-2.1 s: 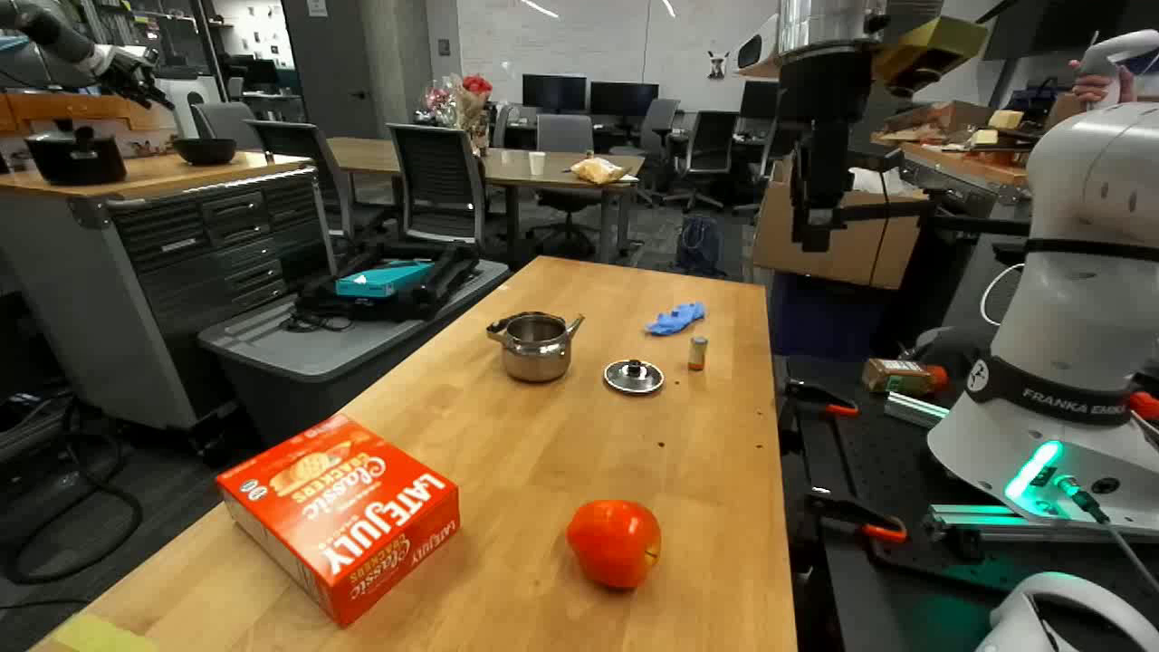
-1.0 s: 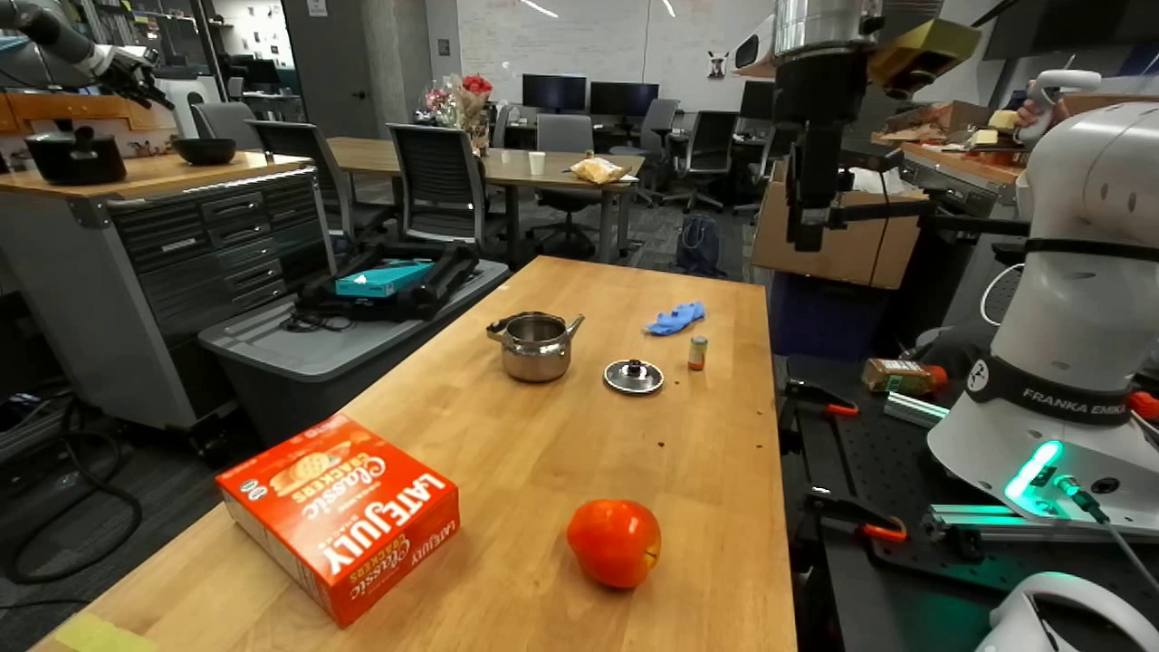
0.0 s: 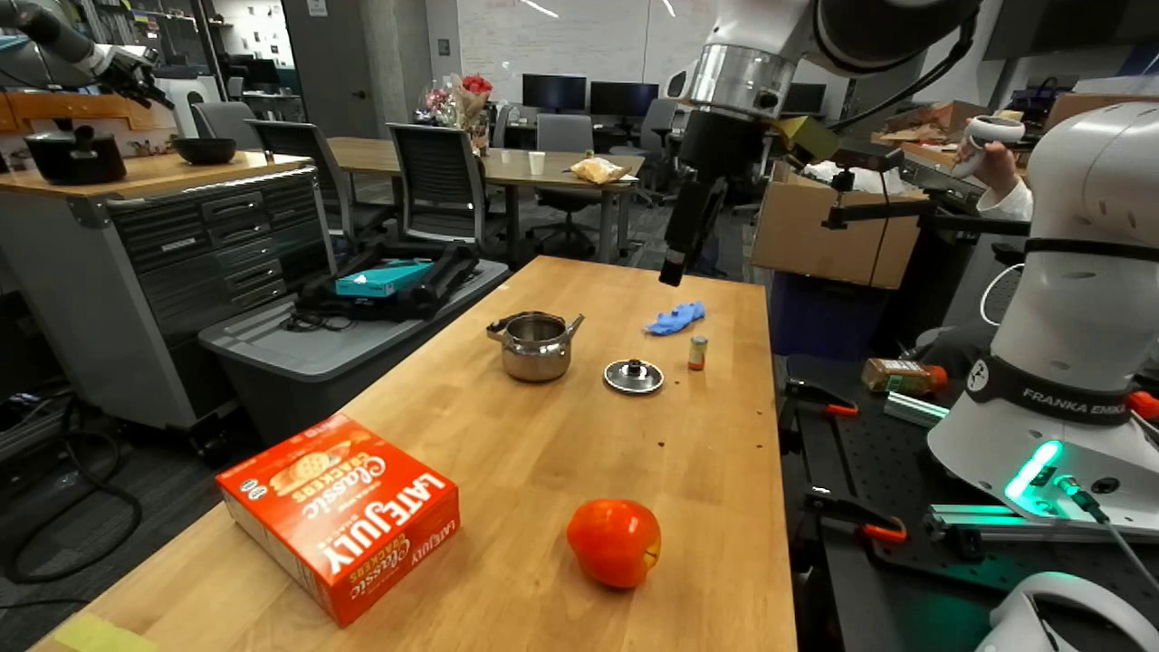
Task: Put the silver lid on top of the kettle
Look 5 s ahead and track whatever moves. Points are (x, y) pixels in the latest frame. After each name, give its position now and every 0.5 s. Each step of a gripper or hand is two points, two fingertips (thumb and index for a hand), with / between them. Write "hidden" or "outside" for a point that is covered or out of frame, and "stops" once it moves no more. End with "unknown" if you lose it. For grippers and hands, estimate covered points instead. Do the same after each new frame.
human hand: (991, 141)/(965, 143) (962, 151)/(938, 155) (948, 156)/(926, 160) (944, 162)/(922, 166) (944, 171)/(923, 173) (944, 179)/(924, 181) (942, 190)/(920, 192) stops
gripper: (685, 267)/(670, 282) (674, 309)/(654, 333) (670, 328)/(646, 354) (656, 331)/(628, 356) (652, 330)/(622, 353) (653, 328)/(622, 349) (656, 338)/(625, 360) (656, 348)/(625, 370) (654, 353)/(624, 373) (642, 363)/(629, 371) (639, 363)/(629, 370)

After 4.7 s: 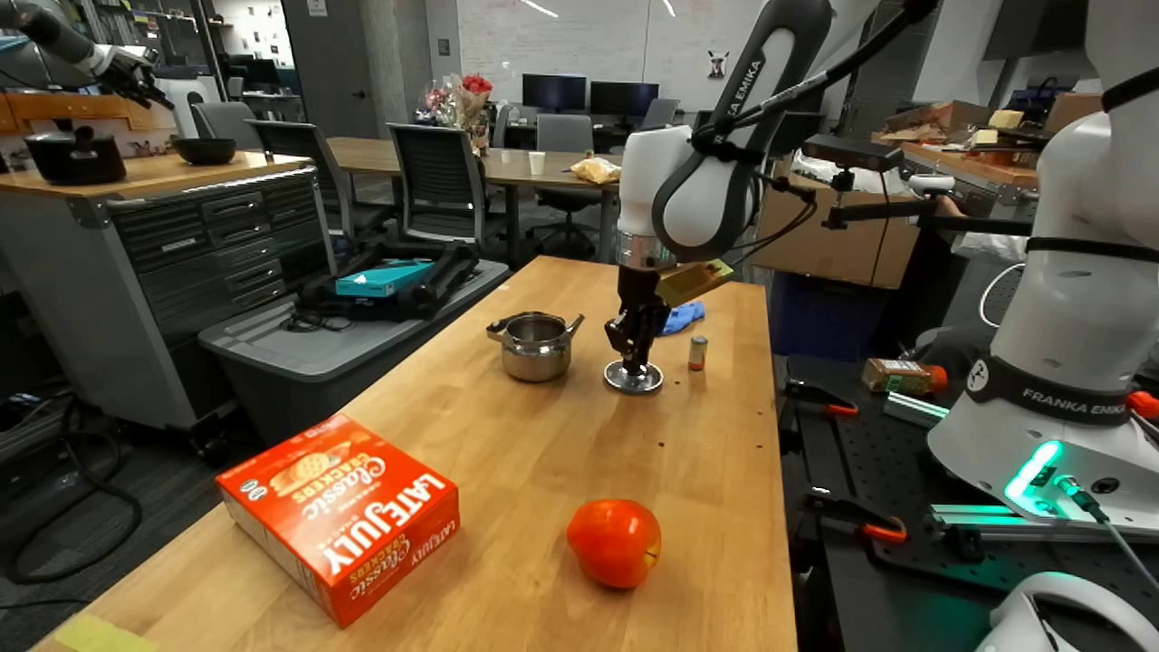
silver lid with black knob: (634, 377) (631, 376) (620, 372) (609, 365) (602, 354) (598, 345) (593, 336) (582, 328) (564, 322) (546, 316) (540, 321)
human hand: (936, 192)/(915, 194) (940, 182)/(918, 186) (940, 166)/(918, 171) (940, 152)/(918, 157) (937, 143)/(915, 148) (930, 139)/(909, 145) (924, 136)/(903, 141) (916, 133)/(896, 139) (908, 132)/(889, 137) (899, 131)/(881, 135) (893, 141)/(874, 144)
gripper: (640, 363)/(629, 370) (638, 363)/(628, 370) (626, 361)/(616, 367) (616, 353)/(605, 359) (610, 339)/(600, 345) (610, 326)/(600, 332) (605, 321)/(594, 327) (593, 316)/(582, 322) (576, 317)/(563, 321) (556, 308)/(541, 312) (547, 307)/(532, 310)

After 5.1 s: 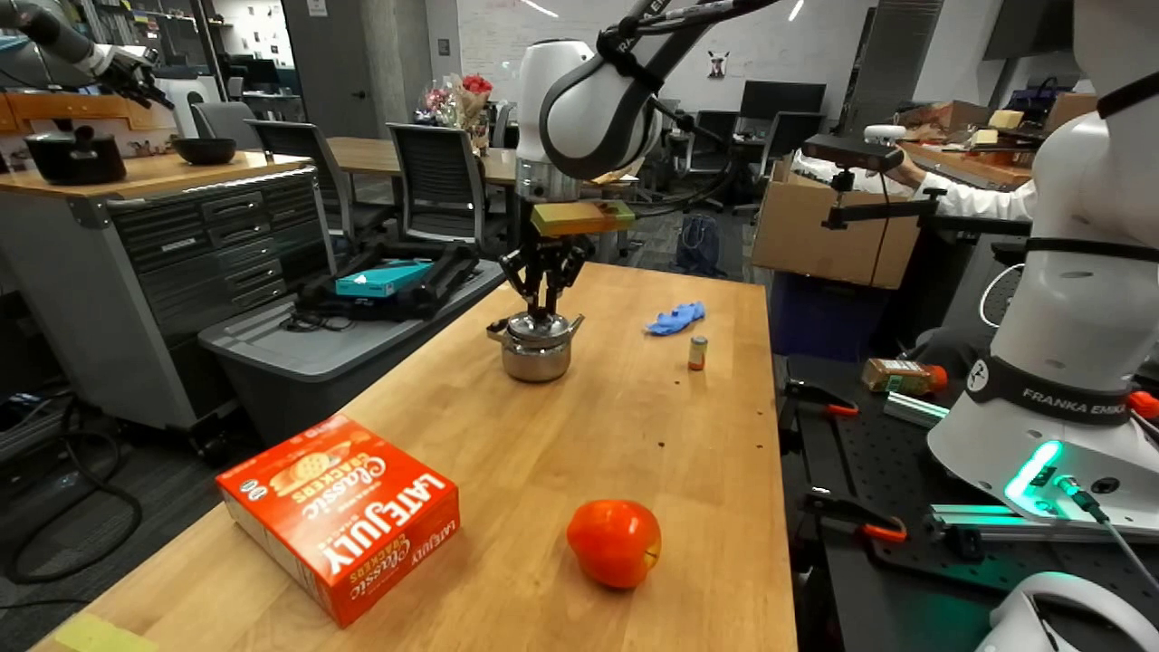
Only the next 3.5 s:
human hand: (891, 145)/(873, 149) (894, 140)/(876, 143) (893, 144)/(875, 147) (896, 144)/(878, 148) (913, 131)/(895, 136) (944, 106)/(924, 109) (974, 82)/(953, 82) (994, 65)/(973, 63)
gripper: (549, 312)/(534, 315) (545, 314)/(530, 317) (542, 313)/(527, 316) (547, 315)/(532, 318) (552, 317)/(530, 322) (549, 288)/(499, 295) (563, 257)/(516, 259) (595, 237)/(562, 239)

